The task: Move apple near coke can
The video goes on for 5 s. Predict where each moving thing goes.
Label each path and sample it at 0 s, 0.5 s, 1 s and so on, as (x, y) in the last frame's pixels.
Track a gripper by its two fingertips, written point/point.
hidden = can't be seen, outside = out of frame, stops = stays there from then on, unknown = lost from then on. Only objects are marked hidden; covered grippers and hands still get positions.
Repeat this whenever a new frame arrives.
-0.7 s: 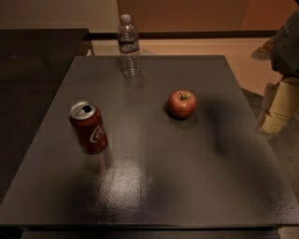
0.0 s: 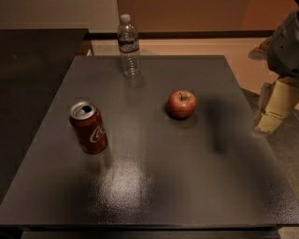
red apple: (182, 105) (182, 105) (182, 105) (182, 105) (182, 105) (182, 105) (180, 104) (178, 104) (164, 104) (147, 108) (137, 117)
robot gripper: (259, 134)/(250, 56) (241, 126)/(236, 55) (221, 119)/(218, 55) (200, 124)/(196, 62) (185, 131)/(183, 71) (180, 131)/(176, 80) (175, 126)/(172, 86) (172, 118)/(168, 90) (157, 117)/(154, 92) (141, 122)/(138, 95) (130, 133)/(128, 104)

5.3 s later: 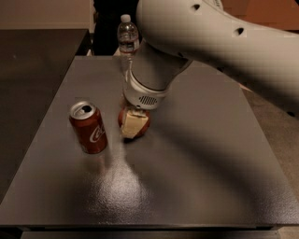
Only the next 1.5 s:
red apple: (134, 122) (131, 127) (129, 129) (128, 131)
robot gripper: (127, 137)/(125, 108) (123, 142)/(121, 113) (121, 146)/(120, 116) (123, 158)/(121, 105)

